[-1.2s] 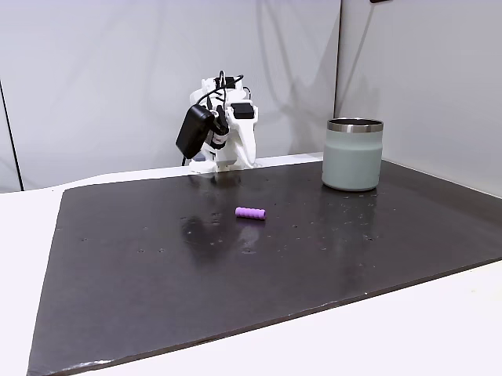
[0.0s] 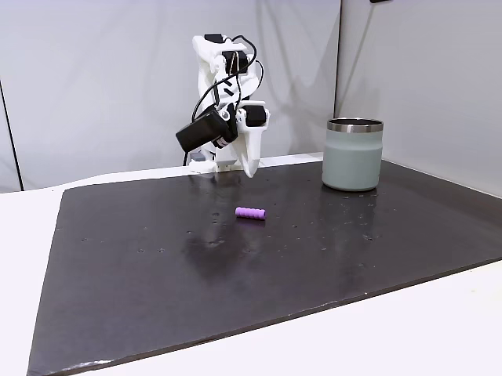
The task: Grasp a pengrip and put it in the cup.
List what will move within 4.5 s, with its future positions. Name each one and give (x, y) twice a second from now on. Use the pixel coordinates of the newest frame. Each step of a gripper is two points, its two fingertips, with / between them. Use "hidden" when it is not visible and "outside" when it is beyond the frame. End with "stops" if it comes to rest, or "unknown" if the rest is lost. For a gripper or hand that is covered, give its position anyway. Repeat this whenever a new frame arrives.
purple pen grip: (250, 213) (250, 213) (250, 213) (250, 213) (251, 210) (255, 194) (259, 179) (282, 144) (333, 97) (357, 88)
white robot gripper: (252, 176)/(249, 175) (255, 184)/(252, 182) (258, 191)/(255, 188) (253, 198)/(249, 193) (243, 202)/(242, 198) (249, 191)/(247, 187) (255, 180)/(253, 176) (279, 147)/(276, 144) (333, 98)/(326, 98) (360, 88)/(352, 89)

